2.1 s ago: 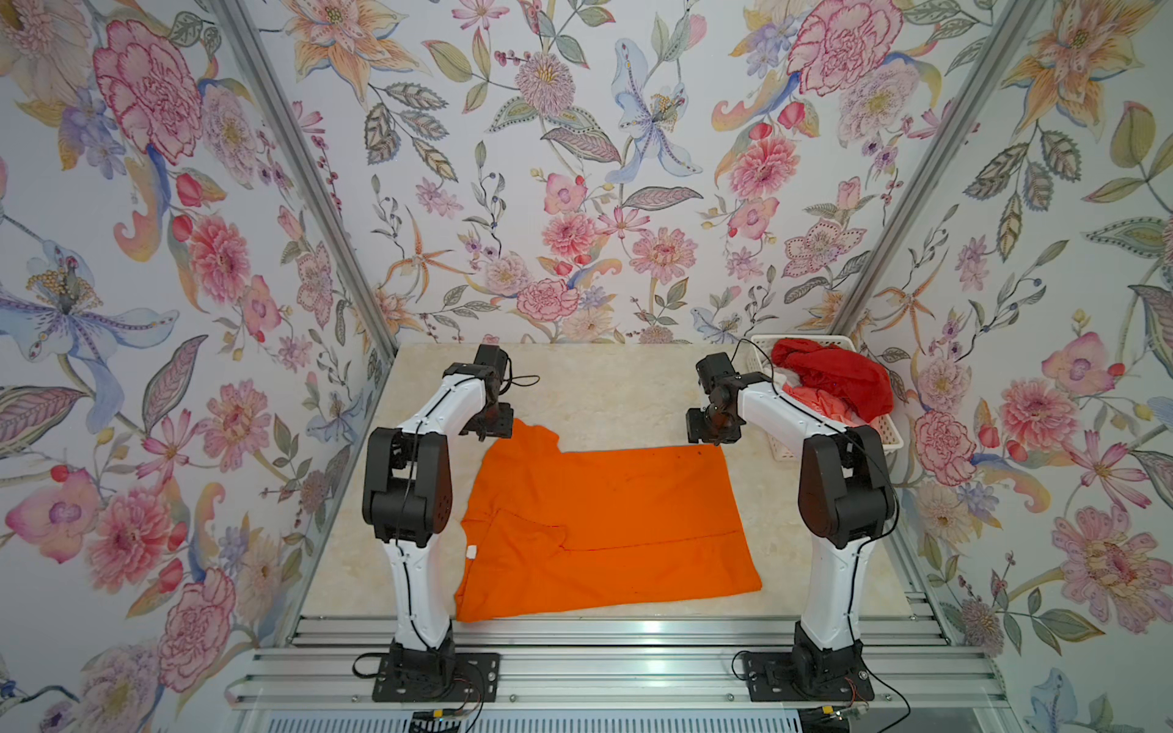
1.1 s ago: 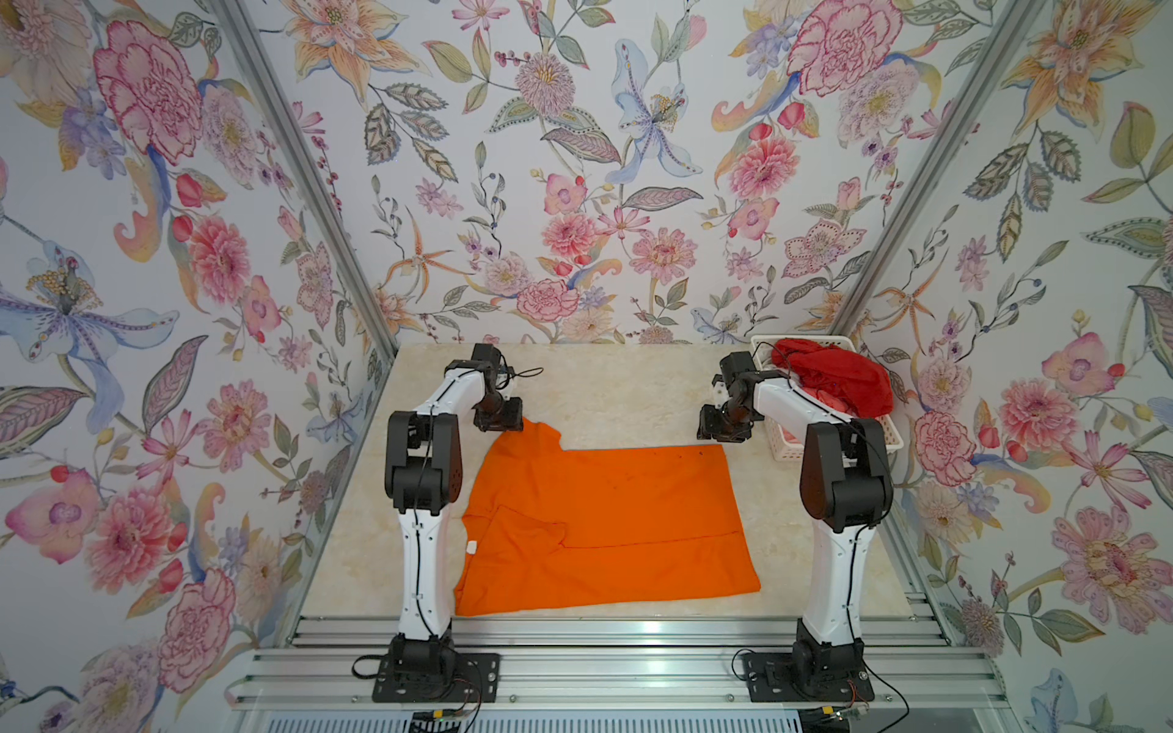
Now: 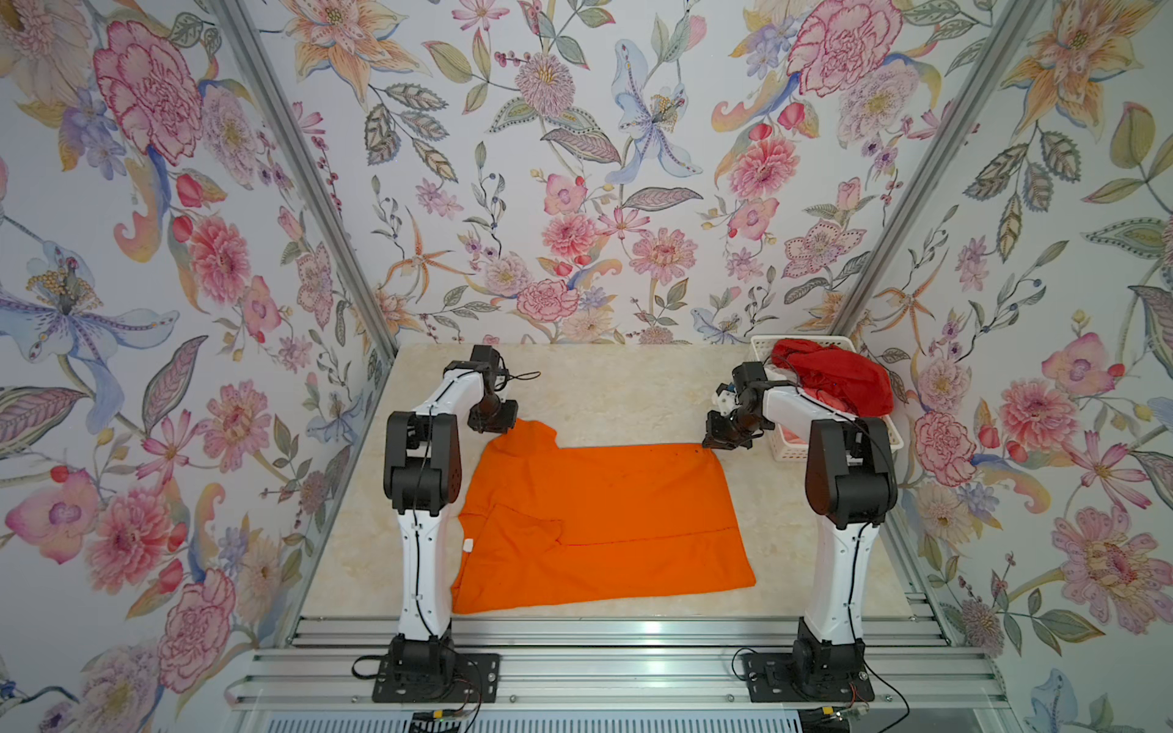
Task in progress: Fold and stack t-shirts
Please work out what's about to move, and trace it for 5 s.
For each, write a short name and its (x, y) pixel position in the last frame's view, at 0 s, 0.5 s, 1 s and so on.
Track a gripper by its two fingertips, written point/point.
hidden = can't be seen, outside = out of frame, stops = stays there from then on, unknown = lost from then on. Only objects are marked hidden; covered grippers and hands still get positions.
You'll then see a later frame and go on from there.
orange t-shirt: (598, 522) (601, 506) (601, 498) (602, 502) (605, 510) (607, 518) stops
robot's left gripper: (505, 431)/(506, 431) (506, 413)/(507, 413) (507, 406)/(508, 406) (506, 411)/(507, 411) (502, 441)/(504, 442) (494, 451)/(495, 452) (485, 479)/(494, 481) (482, 462)/(512, 467) (505, 465)/(525, 471) (511, 490)/(531, 497) (520, 460)/(522, 460)
robot's right gripper: (705, 445)/(705, 445) (710, 434)/(711, 434) (715, 427)/(716, 428) (721, 434)/(723, 434) (726, 456)/(727, 456) (738, 463)/(739, 464) (728, 480)/(746, 482) (732, 469)/(746, 471) (714, 485)/(715, 485) (721, 510)/(722, 510) (701, 494)/(701, 494)

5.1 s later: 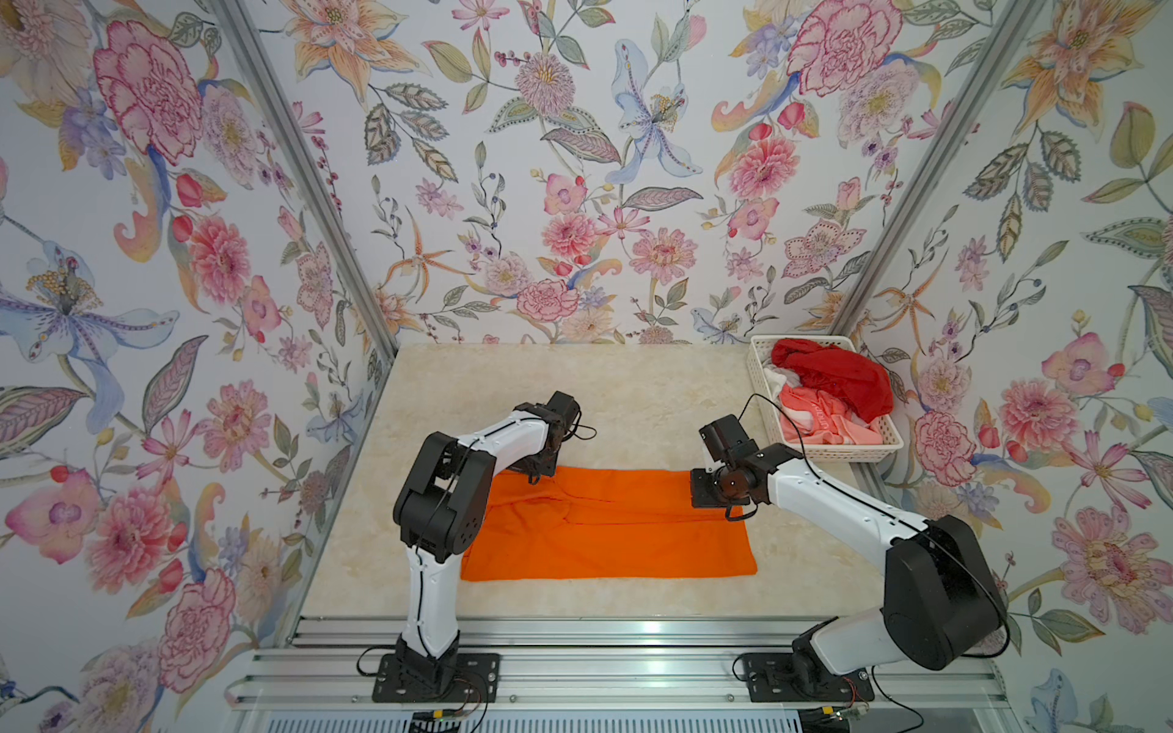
orange t-shirt: (607, 522) (607, 522) (607, 522) (607, 522) (606, 522) (603, 524) (601, 522) (601, 522) (606, 520) (627, 512) (627, 505)
robot's left gripper: (522, 467)/(523, 467) (528, 515)/(529, 515) (541, 494)/(542, 494) (555, 471)/(556, 472) (568, 465)/(569, 465) (549, 481)/(550, 482) (553, 477)/(554, 477) (539, 489)/(540, 490) (545, 536)/(546, 537) (560, 548)/(561, 549) (535, 496)/(536, 496)
robot's right gripper: (700, 495)/(701, 495) (704, 492)/(705, 492) (635, 472)/(635, 472) (605, 471)/(606, 471) (618, 487)/(618, 487) (614, 486)/(615, 486) (612, 483)/(613, 483) (612, 483)/(613, 483) (611, 482)/(612, 482) (652, 483)/(653, 483) (668, 489)/(669, 489)

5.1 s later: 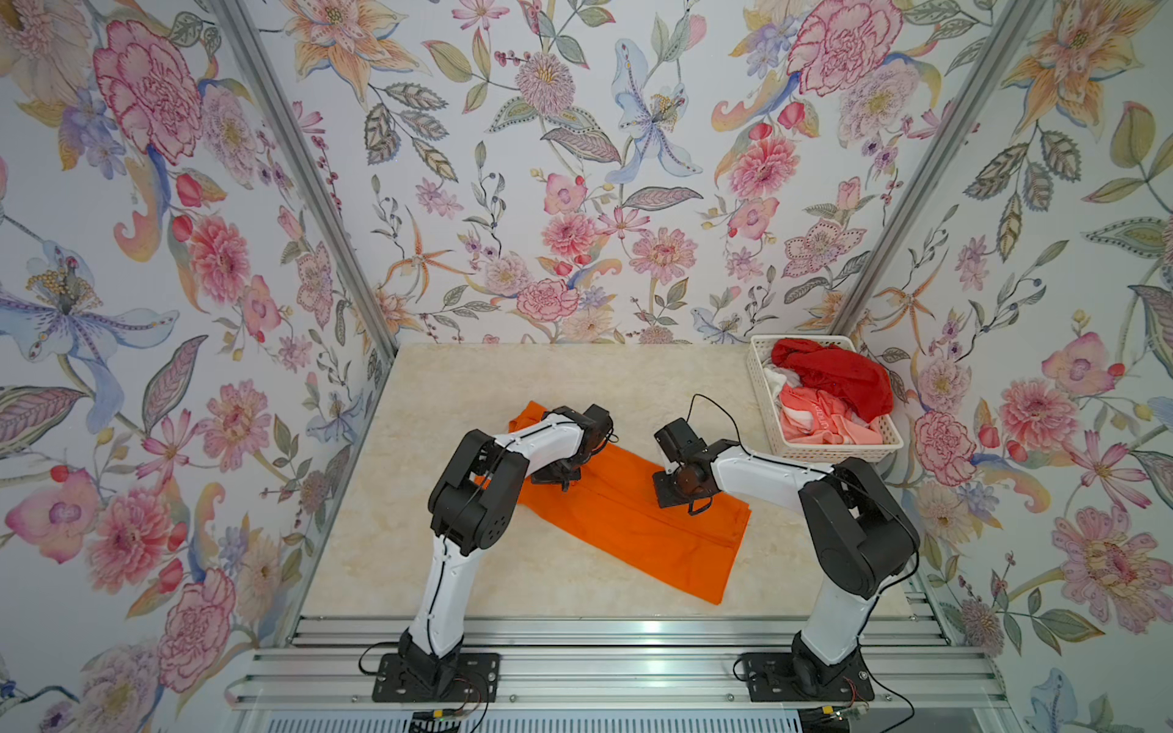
orange t-shirt: (627, 504) (609, 522) (609, 522) (609, 522) (609, 522) (609, 522) (609, 522) (608, 525) (605, 541) stops
robot's left gripper: (539, 477)/(540, 477) (569, 430)/(570, 430) (587, 441)/(589, 441) (571, 503)/(572, 503) (560, 487)/(562, 487) (554, 485)/(555, 485) (552, 493)/(553, 493) (550, 492)/(551, 492) (546, 495)/(548, 495) (552, 470)/(553, 470) (547, 472)/(549, 472)
robot's right gripper: (667, 496)/(668, 496) (645, 530)/(646, 530) (646, 423)/(646, 424) (616, 409)/(616, 409) (628, 421)/(628, 421) (621, 421)/(622, 421) (548, 438)/(549, 437) (611, 425)/(612, 425) (574, 477)/(575, 477) (613, 433)/(614, 432) (620, 493)/(621, 493)

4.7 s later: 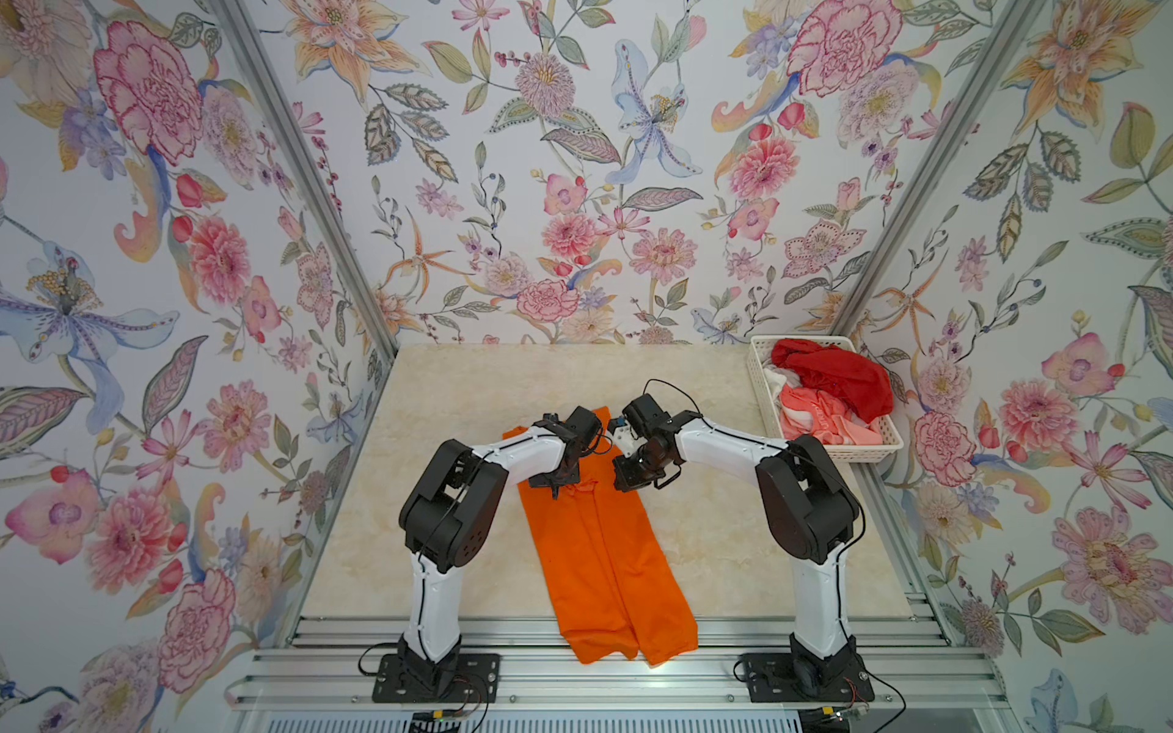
orange t-shirt: (601, 542) (600, 523) (596, 475) (599, 469) (599, 469) (600, 471) (601, 472) (600, 462) (599, 453) (598, 444) (598, 442)
robot's left gripper: (546, 476)/(548, 476) (557, 448)/(558, 448) (549, 390)/(550, 390) (548, 384)/(549, 384) (539, 531)/(560, 525) (554, 557)/(581, 542) (582, 575)/(591, 570) (585, 573)/(587, 573) (565, 501)/(566, 500) (558, 470)/(559, 470) (538, 450)/(578, 449)
robot's right gripper: (617, 485)/(617, 484) (610, 474)/(610, 474) (616, 426)/(617, 426) (616, 405)/(631, 403) (670, 497)/(688, 497) (672, 531)/(688, 535) (677, 540)/(684, 543) (675, 554)/(676, 554) (659, 499)/(660, 499) (640, 450)/(641, 450) (630, 440)/(644, 443)

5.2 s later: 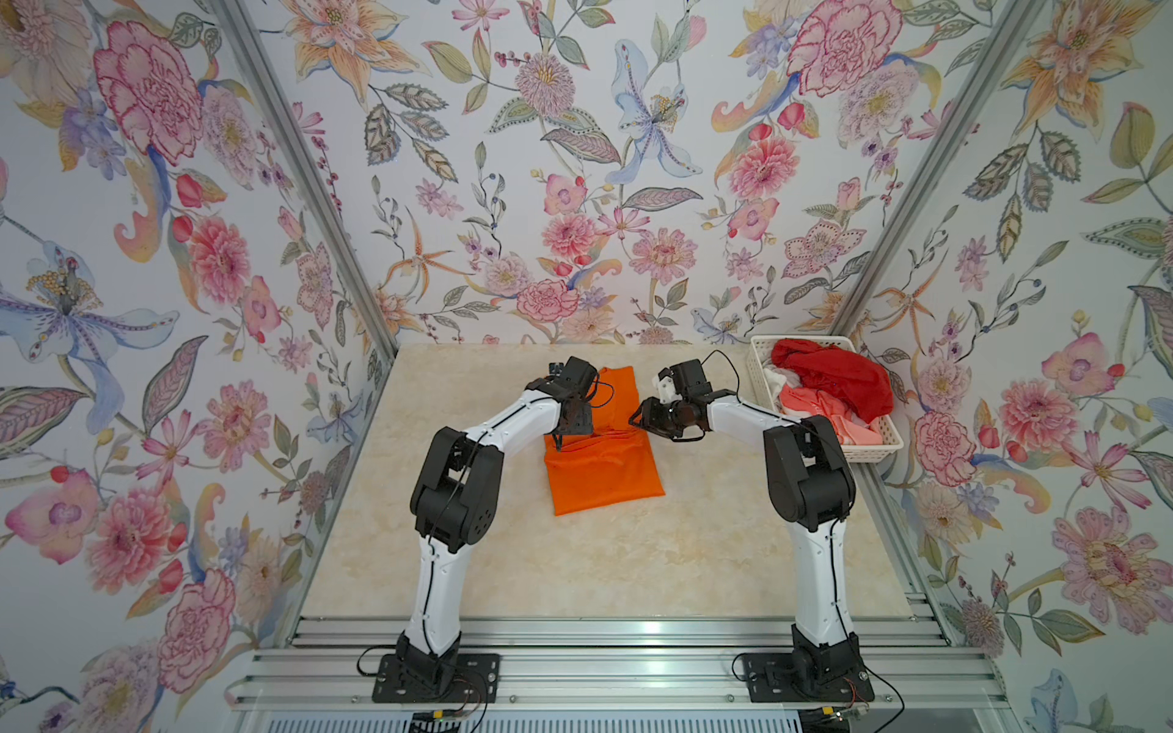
robot's left gripper: (536, 424)/(577, 422) (532, 418)/(569, 419) (572, 467)/(579, 467) (581, 448)/(593, 448) (530, 439)/(574, 438) (542, 517)/(576, 501) (567, 494)/(588, 478) (574, 490)/(587, 480) (576, 489)/(591, 478) (576, 491)/(591, 479) (581, 491)/(585, 488)
robot's right gripper: (629, 420)/(643, 425) (630, 390)/(642, 391) (626, 446)/(627, 446) (636, 439)/(636, 439) (654, 428)/(670, 430) (663, 487)/(676, 494) (662, 485)/(672, 493) (660, 477)/(662, 479) (666, 469)/(675, 477) (666, 456)/(672, 463) (664, 476)/(665, 477)

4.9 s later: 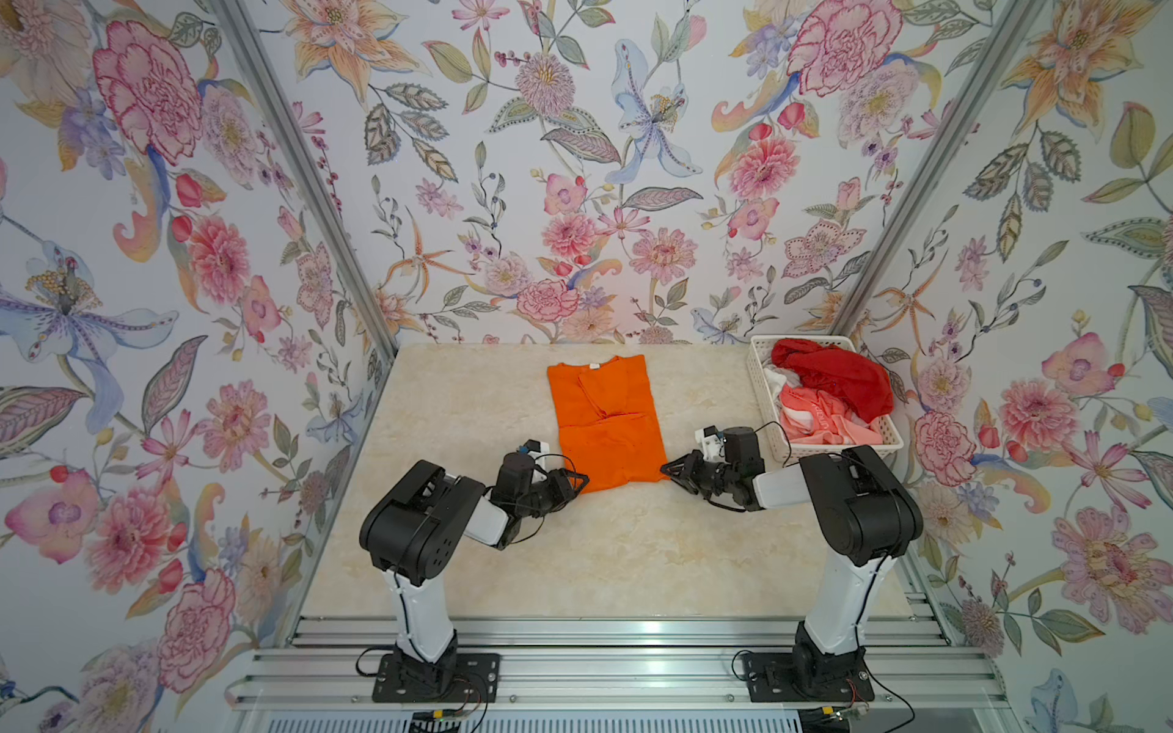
orange t-shirt: (607, 425) (616, 453) (616, 482) (617, 474) (617, 465) (615, 461) (614, 460) (616, 460) (619, 458) (625, 451) (632, 443)
robot's left gripper: (578, 490)/(588, 482) (575, 517)/(576, 516) (547, 522)/(550, 522) (559, 477)/(562, 477) (562, 456)/(564, 456) (538, 405)/(578, 408) (535, 399)/(578, 407) (536, 434)/(573, 442) (550, 426)/(578, 434) (554, 416)/(577, 421) (542, 413)/(566, 416)
robot's right gripper: (661, 470)/(665, 473) (668, 506)/(669, 507) (680, 525)/(681, 525) (681, 486)/(682, 487) (678, 460)/(679, 460) (653, 400)/(666, 406) (661, 374)/(677, 377) (666, 438)/(685, 438) (659, 445)/(670, 444) (664, 432)/(665, 432) (672, 418)/(678, 418)

